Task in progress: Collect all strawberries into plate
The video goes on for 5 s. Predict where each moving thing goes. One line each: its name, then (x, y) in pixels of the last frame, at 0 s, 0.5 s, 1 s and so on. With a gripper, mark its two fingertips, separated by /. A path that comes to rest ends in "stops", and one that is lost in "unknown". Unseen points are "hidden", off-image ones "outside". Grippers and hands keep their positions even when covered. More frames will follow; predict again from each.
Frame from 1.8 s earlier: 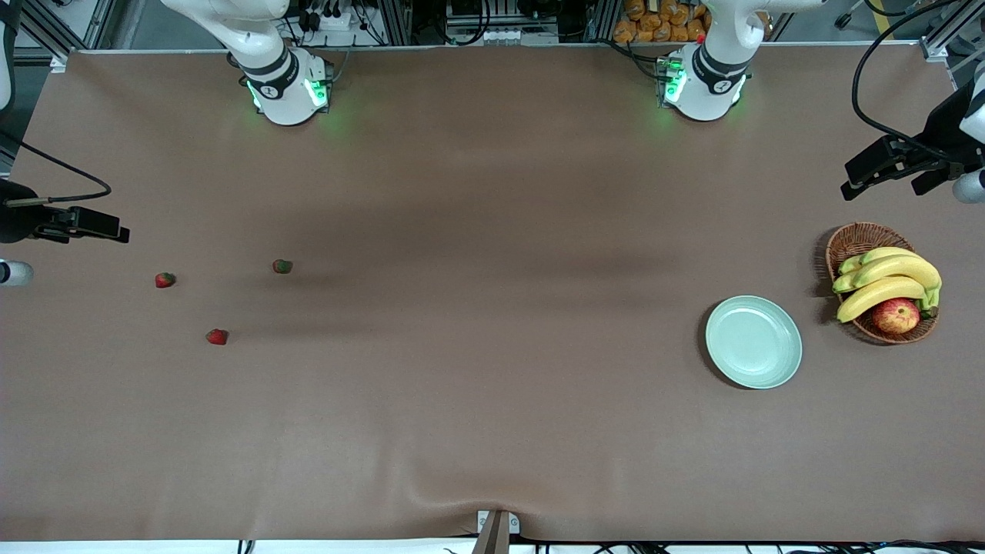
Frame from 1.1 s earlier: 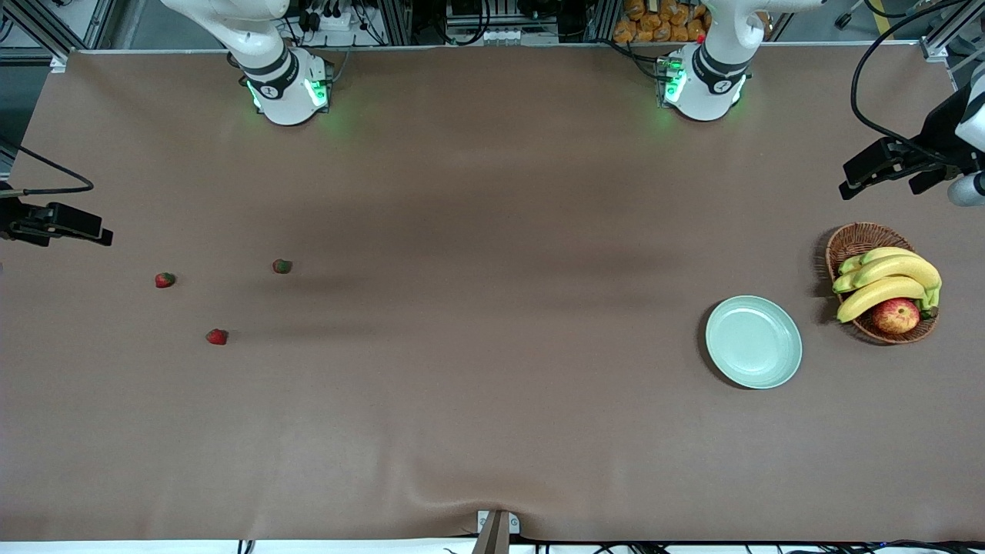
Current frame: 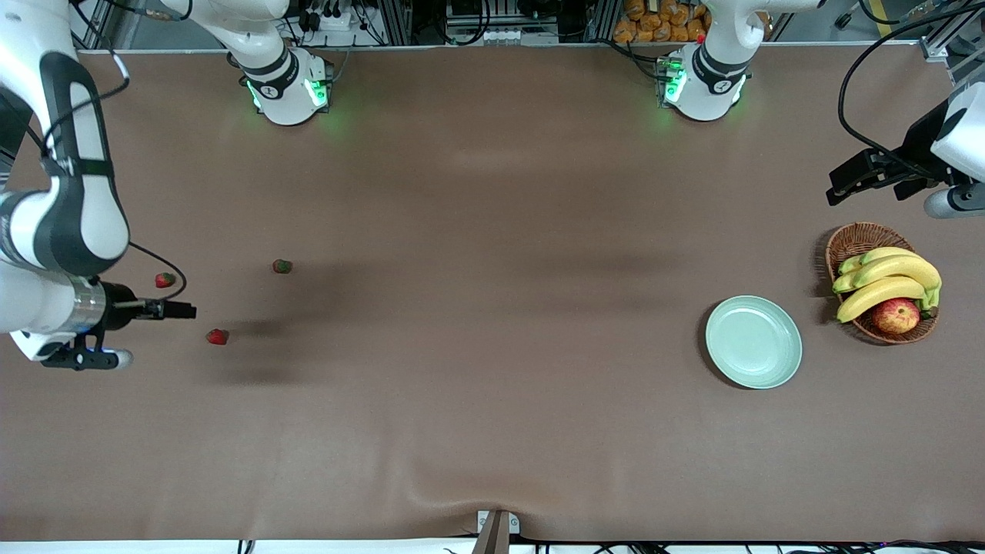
red strawberry: (217, 336) (217, 336) hidden hidden hidden hidden (259, 328) (360, 320) (460, 310) (547, 284) hidden
robot's left gripper: (831, 201)/(892, 195) (822, 205)/(883, 200) (818, 209)/(879, 204) (819, 210)/(879, 205) (817, 210)/(878, 205) (811, 215)/(871, 210) (754, 253)/(809, 247) (733, 288)/(783, 279) (709, 305)/(754, 292) (703, 312)/(745, 294) (702, 313)/(743, 295)
robot's right gripper: (148, 310)/(192, 311) (170, 335)/(210, 335) (180, 342)/(218, 340) (195, 344)/(220, 342) (204, 341)/(224, 339) (209, 337)/(222, 336) (244, 336)/(256, 336) (347, 322)/(358, 325) (460, 312)/(470, 318) (539, 284)/(549, 290) (565, 261)/(575, 266)

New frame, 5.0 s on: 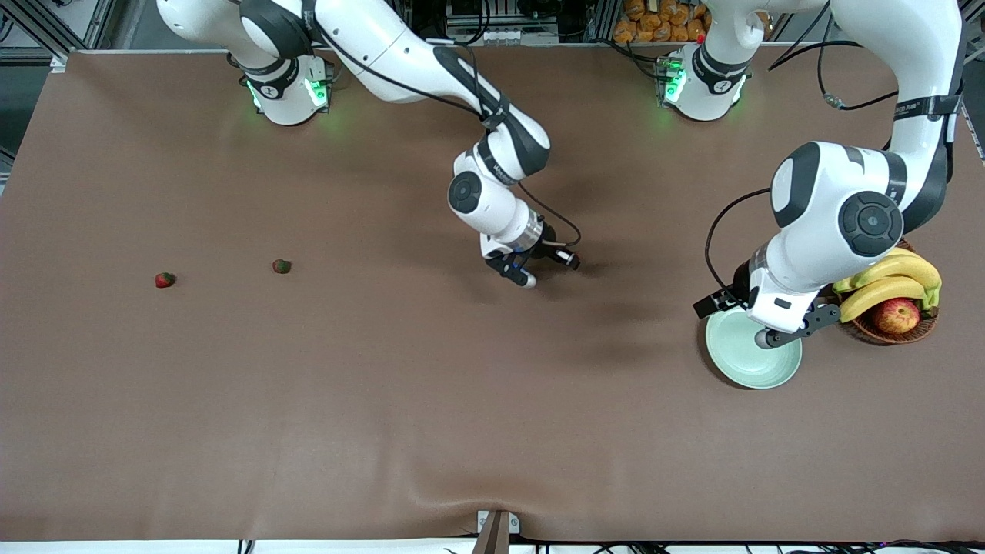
strawberry with dark green top: (282, 266) (282, 266) (282, 266) (282, 266) hidden (282, 266) (282, 266) hidden hidden hidden (312, 286)
robot's left gripper: (702, 313)/(743, 294) (700, 311)/(741, 293) (699, 311)/(740, 293) (681, 306)/(719, 287) (622, 276)/(660, 257) (596, 257)/(634, 240) (584, 249)/(619, 232) (594, 247)/(623, 235) (596, 245)/(623, 234) (603, 244)/(618, 237) (636, 270)/(649, 263)
robot's right gripper: (566, 260)/(576, 266) (563, 250)/(587, 263) (532, 279)/(558, 295) (434, 297)/(471, 310) (334, 302)/(377, 306) (280, 293)/(322, 292) (253, 287)/(293, 283) (261, 272)/(293, 267) (269, 266)/(290, 262) (281, 266)/(293, 264) (291, 278)/(303, 276)

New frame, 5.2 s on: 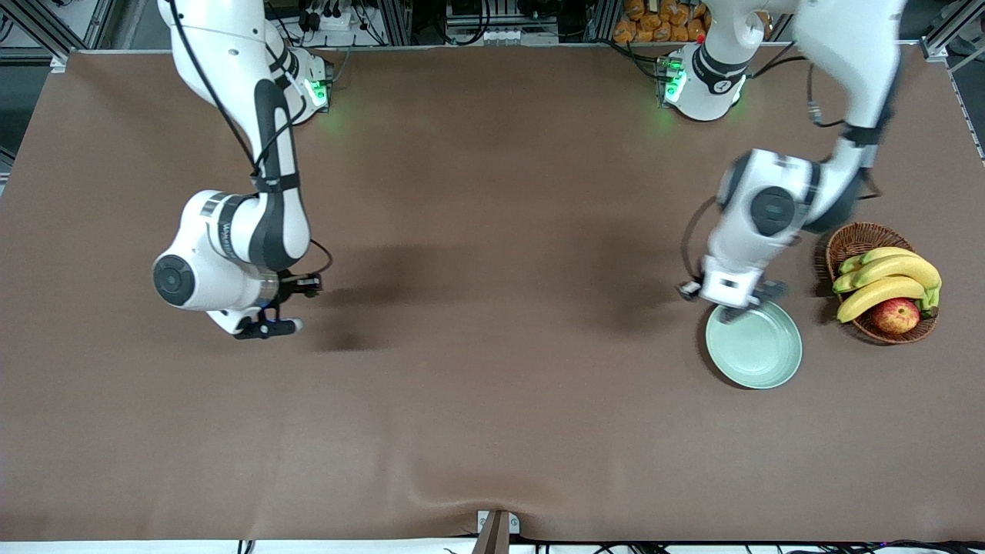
strawberry with dark green top: (312, 286) (424, 286) (522, 279) hidden hidden (596, 262) (596, 262) (596, 262) hidden hidden hidden
robot's left gripper: (695, 299)/(708, 292) (759, 348)/(774, 344) (770, 367)/(804, 363) (762, 346)/(810, 343) (722, 331)/(766, 324) (650, 315)/(692, 302) (598, 292)/(635, 273) (592, 287)/(618, 259) (588, 275)/(610, 245) (589, 269)/(606, 247) (593, 265)/(601, 255)
robot's right gripper: (309, 287)/(322, 285) (420, 285)/(434, 286) (520, 280)/(532, 284) (565, 276)/(576, 280) (572, 269)/(599, 276) (529, 290)/(566, 301) (416, 307)/(457, 317) (247, 316)/(291, 319) (127, 297)/(170, 298) (108, 292)/(149, 295) (128, 289)/(163, 290)

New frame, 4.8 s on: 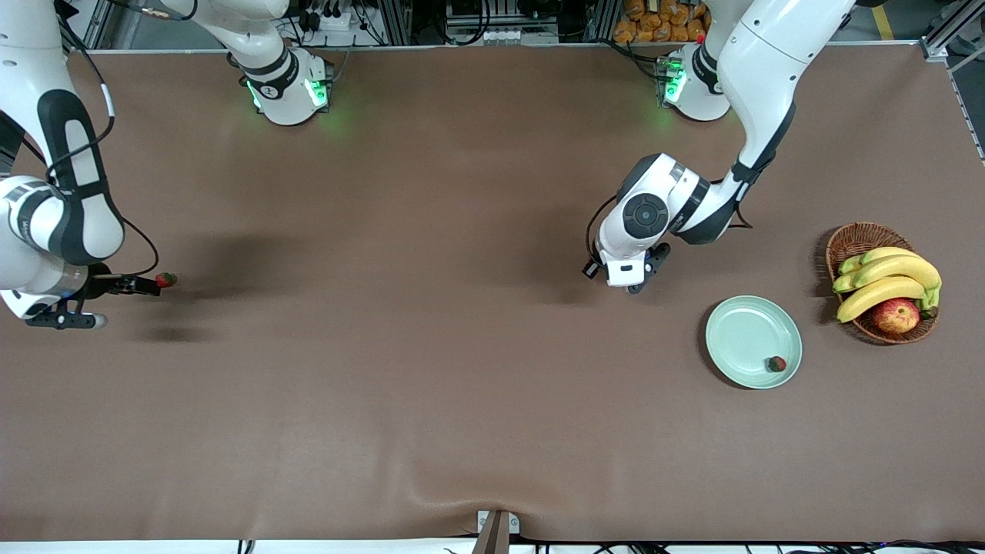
strawberry with dark green top: hidden hidden (671, 311) hidden hidden hidden (780, 351) hidden hidden hidden (780, 351)
red strawberry: (165, 280) hidden (165, 280) (186, 303) (208, 326) hidden hidden hidden hidden (578, 264) (576, 268)
robot's left gripper: (592, 265)/(602, 253) (601, 280)/(609, 269) (665, 311)/(675, 300) (742, 326)/(755, 318) (755, 341)/(781, 326) (749, 348)/(788, 328) (749, 345)/(792, 325) (724, 337)/(767, 318) (712, 332)/(752, 312) (695, 330)/(733, 308) (626, 309)/(660, 282)
robot's right gripper: (118, 289)/(155, 291) (143, 286)/(176, 286) (154, 277)/(180, 276) (160, 283)/(173, 282) (198, 322)/(212, 321) (328, 320)/(341, 323) (449, 303)/(461, 311) (547, 285)/(558, 293) (569, 272)/(586, 282) (536, 285)/(566, 307) (439, 313)/(473, 337)

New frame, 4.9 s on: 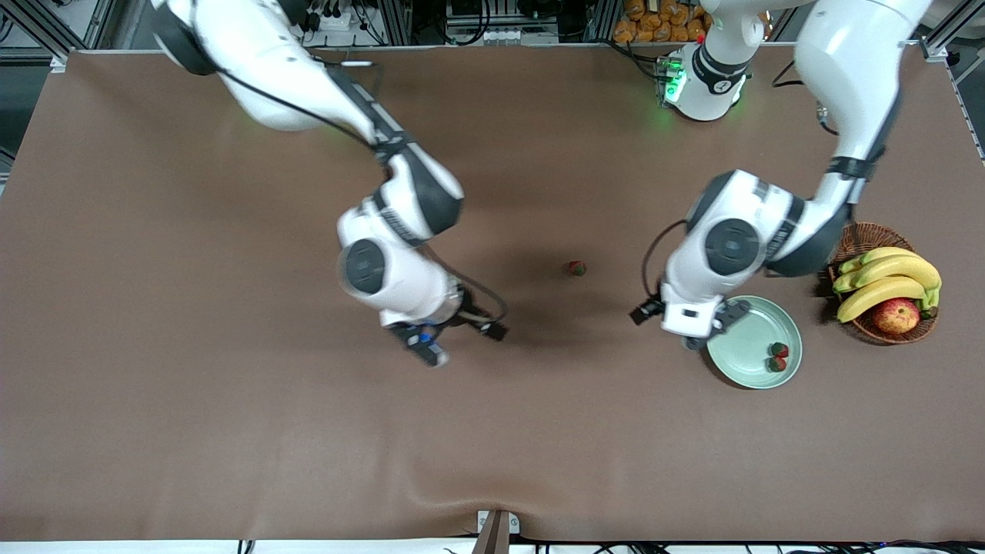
robot's left gripper: (644, 316)/(680, 291) (591, 293)/(622, 263) (572, 285)/(602, 258) (564, 280)/(589, 258) (565, 276)/(587, 256) (569, 273)/(585, 259) (578, 280)/(587, 271) (639, 315)/(649, 305) (702, 329)/(714, 321) (735, 331)/(748, 325) (736, 331)/(750, 326)
robot's right gripper: (470, 306)/(503, 331) (309, 330)/(351, 343) (163, 297)/(212, 299) (66, 203)/(127, 204) (46, 192)/(110, 194) (27, 198)/(93, 200) stops

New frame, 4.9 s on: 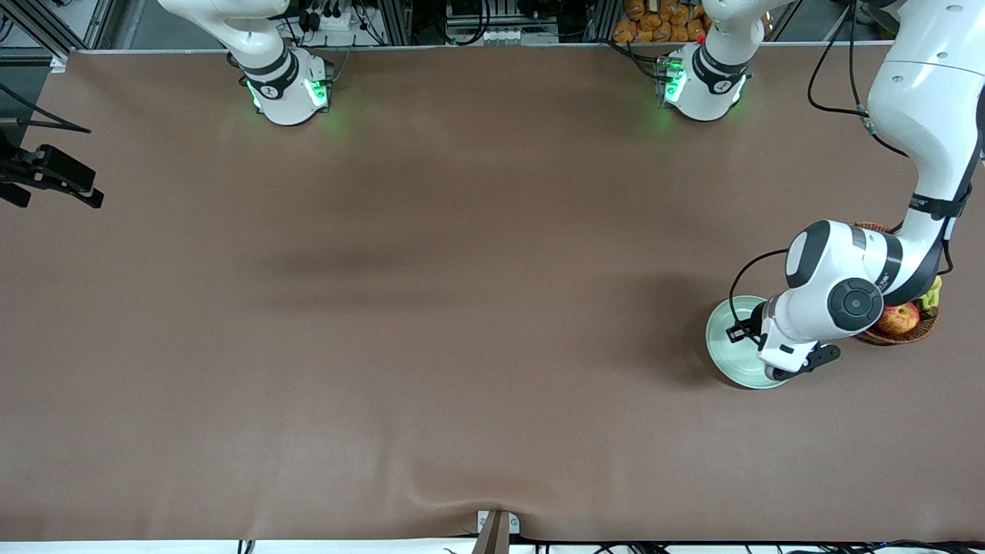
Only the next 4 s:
robot's left gripper: (736, 331)/(749, 325) (730, 334)/(755, 324) (731, 343)/(770, 327) (735, 348)/(777, 333) (779, 345)/(829, 329) (812, 317)/(869, 307) (833, 285)/(899, 277) (863, 233)/(929, 227) (868, 185)/(933, 180)

